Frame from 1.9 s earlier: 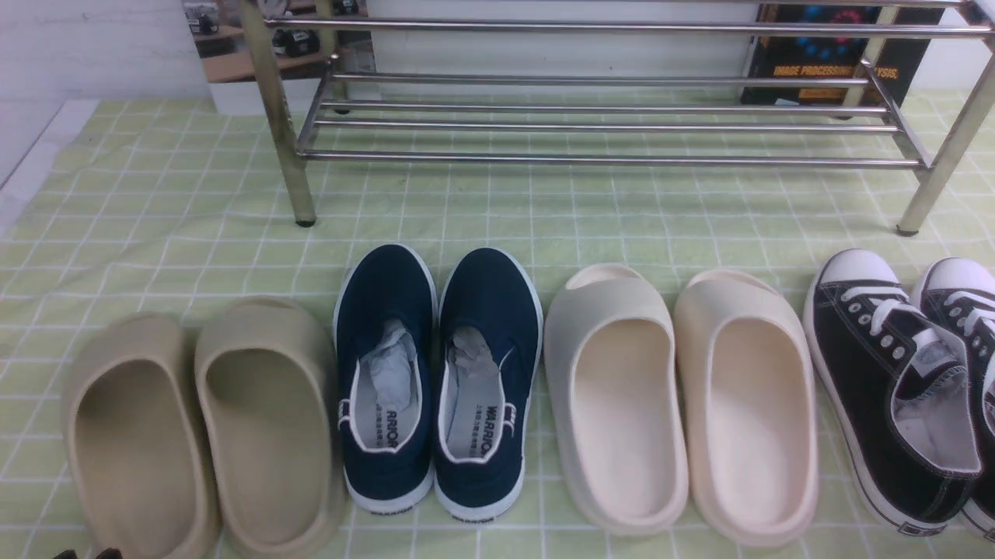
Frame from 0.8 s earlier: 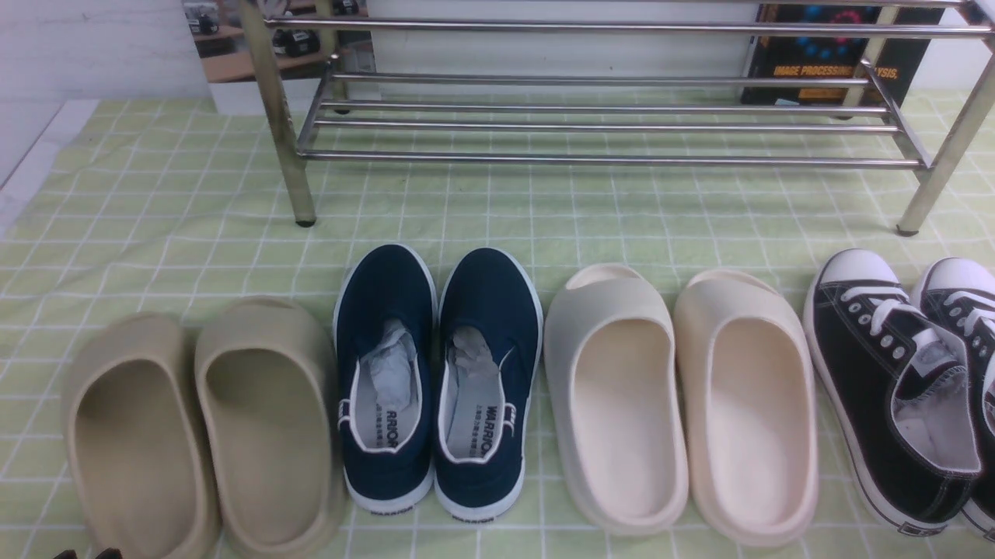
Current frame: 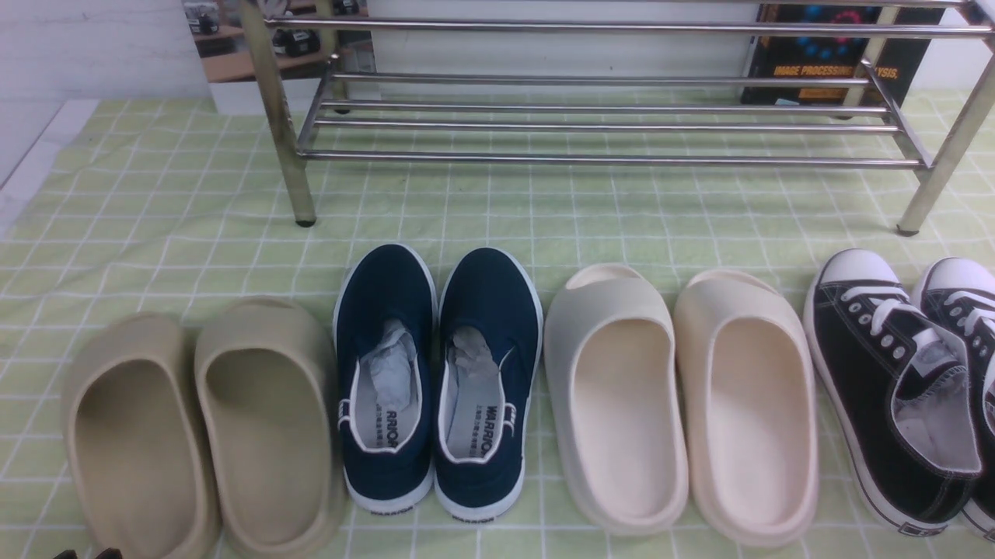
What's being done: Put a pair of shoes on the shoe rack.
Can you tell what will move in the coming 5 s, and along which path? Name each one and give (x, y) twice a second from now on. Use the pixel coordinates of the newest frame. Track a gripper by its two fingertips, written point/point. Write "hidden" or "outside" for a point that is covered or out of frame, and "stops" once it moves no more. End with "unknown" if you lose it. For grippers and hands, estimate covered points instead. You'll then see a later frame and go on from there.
black lace-up sneaker: (892, 390) (892, 390) (892, 390) (892, 390) (857, 276) (812, 178) (743, 123) (738, 120) stops
black lace-up sneaker: (976, 382) (976, 382) (976, 382) (976, 382) (976, 382) (976, 382) (976, 382) (976, 382) (976, 382) (979, 382) (942, 220)
robot's right gripper: outside outside (924, 348)/(977, 341) (841, 399)/(892, 395) (877, 371)/(880, 371) (764, 177)/(766, 176) (701, 122)/(710, 120) (710, 66)/(782, 54) (970, 305)/outside (963, 398)/outside (923, 235)/(950, 233)

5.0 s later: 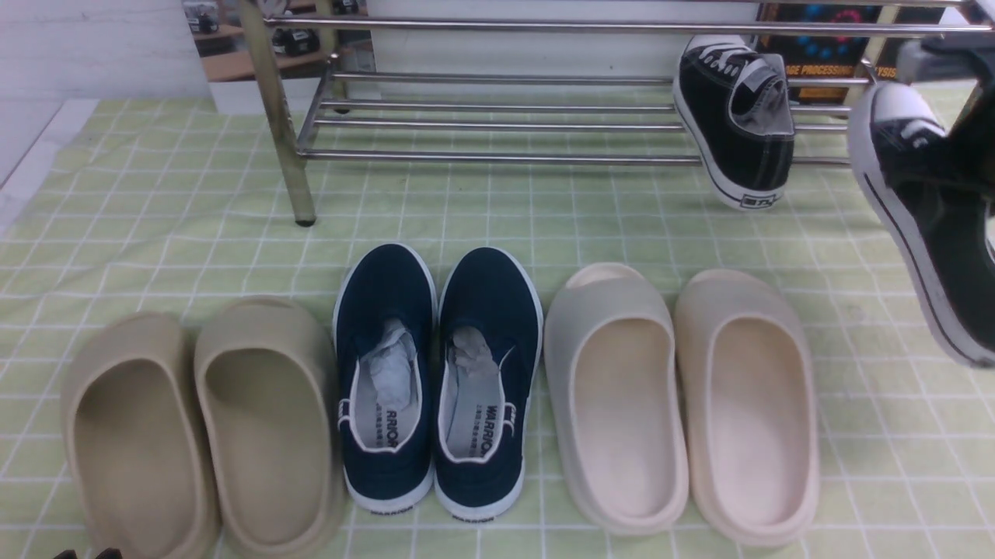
black lace-up sneaker: (942, 220) (909, 192) (877, 164) (844, 135) (844, 133) (842, 129) (835, 119) stops
robot's right gripper: (923, 235)/(950, 233) (828, 146)/(850, 145) (809, 123)/(836, 122) (800, 66)/(859, 64) (864, 164)/(867, 163) (868, 242)/(868, 242) (878, 206)/(879, 206) outside outside outside outside

